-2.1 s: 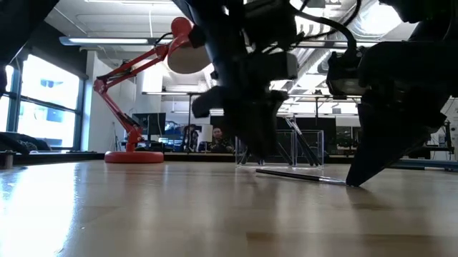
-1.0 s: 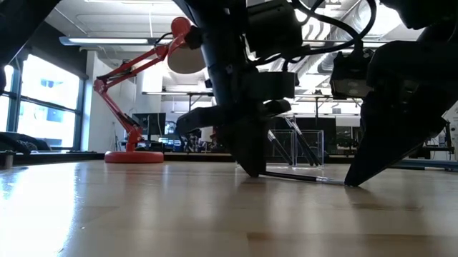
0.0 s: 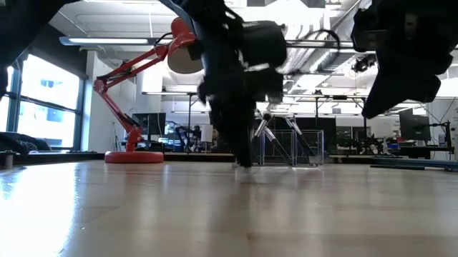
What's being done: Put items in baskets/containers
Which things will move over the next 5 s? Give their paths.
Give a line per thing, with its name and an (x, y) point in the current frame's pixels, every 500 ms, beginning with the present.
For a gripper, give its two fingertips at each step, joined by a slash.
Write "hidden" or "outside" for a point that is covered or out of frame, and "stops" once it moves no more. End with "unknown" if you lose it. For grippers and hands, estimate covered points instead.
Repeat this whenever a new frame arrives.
black makeup brush with silver ferrule: (286, 161) (270, 108) (283, 25) (284, 6) (284, 2) (279, 1) (270, 1) (267, 9) (268, 21) (277, 45) (282, 75)
robot's left gripper: (247, 169)/(247, 169) (251, 120)/(251, 120) (267, 42)/(267, 42) (270, 19)/(270, 19) (270, 18)/(270, 18) (269, 21)/(270, 12) (277, 19)/(278, 2) (279, 15)/(280, 5) (273, 30)/(274, 28) (270, 54)/(271, 53) (289, 71)/(290, 70)
robot's right gripper: (364, 117)/(364, 117) (352, 98)/(353, 99) (288, 16)/(293, 31) (282, 1)/(288, 21) outside/(277, 8) (271, 3)/(271, 5) (264, 6)/(265, 7) (264, 3)/(264, 6) (274, 11)/(276, 20) (340, 77)/(342, 81) (356, 122)/(355, 122)

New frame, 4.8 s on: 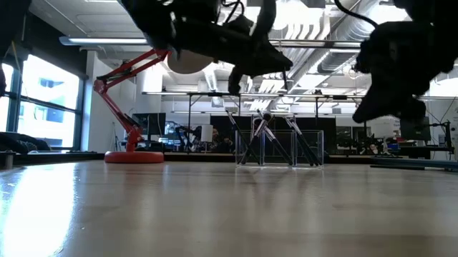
black makeup brush with silver ferrule: (283, 59) (281, 101) (288, 130) (289, 134) stops
robot's left gripper: (288, 64)/(289, 63) (286, 97)/(286, 96) (284, 116)/(288, 113) (290, 80)/(296, 77) (300, 53)/(300, 53) (247, 89)/(247, 89) (204, 105)/(204, 105) (200, 106)/(200, 106) (202, 105)/(202, 105) (203, 104)/(203, 104) (199, 106)/(199, 106)
robot's right gripper: (354, 117)/(354, 118) (374, 121)/(373, 122) (377, 120)/(377, 121) (377, 120)/(377, 121) (355, 117)/(355, 118) (339, 99)/(339, 99) (376, 100)/(376, 100) (411, 137)/(414, 135) (417, 162)/(423, 159) (420, 177)/(425, 176) (416, 173)/(417, 173)

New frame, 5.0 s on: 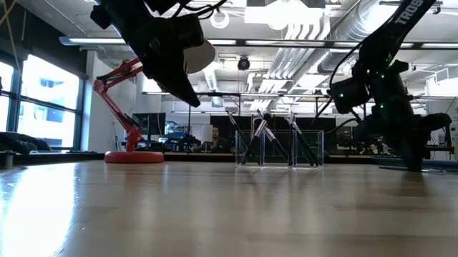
black fine-tipped makeup brush: (417, 170) (386, 172) (354, 175) (329, 177) (329, 177) (329, 177) (329, 177) (329, 177) (330, 176) (331, 175) (332, 174)
robot's left gripper: (199, 106)/(199, 106) (194, 109)/(194, 109) (216, 91)/(216, 91) (228, 88)/(228, 88) (264, 96)/(264, 96) (288, 82)/(288, 82) (293, 80)/(293, 80) (293, 80)/(293, 80) (292, 81)/(292, 81) (292, 81)/(292, 81) (301, 89)/(301, 89)
robot's right gripper: (416, 173)/(417, 173) (417, 179)/(418, 179) (359, 179)/(359, 179) (338, 172)/(338, 172) (349, 162)/(349, 162) (396, 119)/(396, 119) (395, 174)/(395, 174) (376, 177)/(376, 177) (369, 175)/(369, 175) (385, 180)/(385, 180) (389, 185)/(389, 185)

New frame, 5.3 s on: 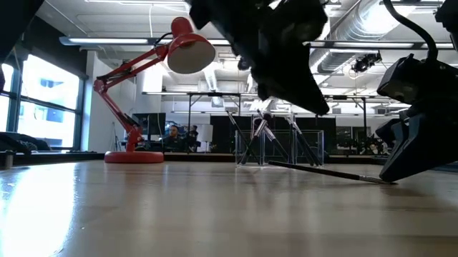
black fine-tipped makeup brush: (333, 173) (332, 173) (331, 171) (331, 170) (331, 169) (330, 168) (311, 162) (281, 151) (273, 139) (248, 86) (223, 33)
robot's left gripper: (322, 113)/(322, 113) (323, 125)/(326, 123) (317, 135)/(323, 133) (317, 136)/(321, 134) (324, 143)/(327, 145) (293, 181)/(295, 187) (291, 176)/(291, 176) (251, 153)/(251, 153) (240, 146)/(240, 146) (220, 100)/(220, 100) (226, 47)/(226, 46)
robot's right gripper: (389, 185)/(389, 185) (390, 186)/(390, 186) (392, 187)/(392, 187) (393, 188)/(393, 188) (390, 187)/(390, 187) (384, 184)/(384, 184) (385, 181)/(385, 181) (414, 146)/(414, 147) (418, 122)/(418, 122) (344, 70)/(344, 71) (278, 46)/(279, 50)

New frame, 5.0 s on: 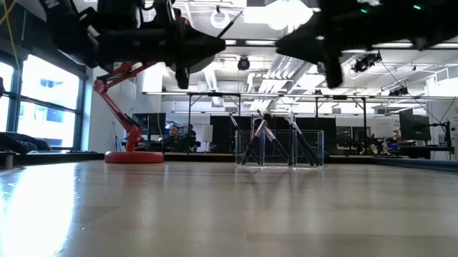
black fine-tipped makeup brush: (223, 33) (225, 26) (227, 21) (230, 24) (233, 27) (252, 43) (275, 62) (295, 90) (304, 121) (303, 141) (303, 141)
robot's left gripper: (226, 47)/(226, 46) (223, 38)/(223, 38) (228, 38)/(228, 37) (230, 47)/(229, 46) (230, 50)/(229, 47) (229, 54)/(228, 50) (237, 69)/(237, 59) (234, 79)/(237, 71) (234, 79)/(237, 71) (232, 84)/(235, 76) (200, 79)/(200, 79)
robot's right gripper: (278, 46)/(279, 50) (241, 25)/(248, 35) (233, 26)/(240, 37) (233, 14)/(239, 25) (235, 20)/(236, 21) (232, 24)/(233, 25) (257, 44)/(258, 45) (293, 84)/(294, 84) (295, 109)/(299, 110) (296, 87)/(301, 90) (292, 82)/(293, 83)

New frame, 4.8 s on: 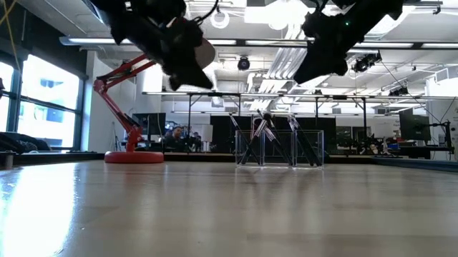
robot's left gripper: (217, 84)/(218, 83) (171, 71)/(171, 71) (136, 64)/(136, 64) (108, 43)/(108, 43) (114, 56)/(114, 56) (116, 67)/(116, 67) stops
robot's right gripper: (295, 80)/(297, 83) (287, 79)/(288, 79) (286, 77)/(286, 77) (286, 77)/(286, 77) (286, 77)/(286, 77) (286, 75)/(286, 75) (314, 91)/(314, 91) (362, 73)/(362, 73) (370, 31)/(370, 31) (356, 51)/(356, 52) (356, 51)/(356, 52)

